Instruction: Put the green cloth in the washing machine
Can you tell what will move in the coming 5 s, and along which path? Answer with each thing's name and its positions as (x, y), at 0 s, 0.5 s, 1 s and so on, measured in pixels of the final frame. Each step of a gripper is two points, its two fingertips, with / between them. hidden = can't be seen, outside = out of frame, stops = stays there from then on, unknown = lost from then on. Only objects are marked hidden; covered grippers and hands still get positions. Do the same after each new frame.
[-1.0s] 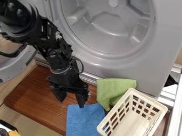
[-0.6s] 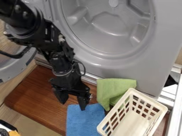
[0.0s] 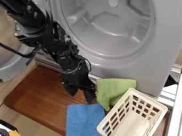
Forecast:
green cloth: (114, 91) (114, 92) (115, 92) (114, 91) (114, 87) (113, 76) (114, 57) (115, 47) (116, 43) (117, 40) (119, 41)
black robot gripper: (73, 96)/(90, 103) (84, 95)/(98, 101) (95, 93)/(107, 99) (99, 94)/(104, 97) (100, 89)/(102, 90) (99, 74)/(101, 74) (99, 54)/(101, 55) (100, 44)/(102, 45) (103, 41)/(105, 42) (105, 39)/(109, 40) (104, 41)/(117, 44)

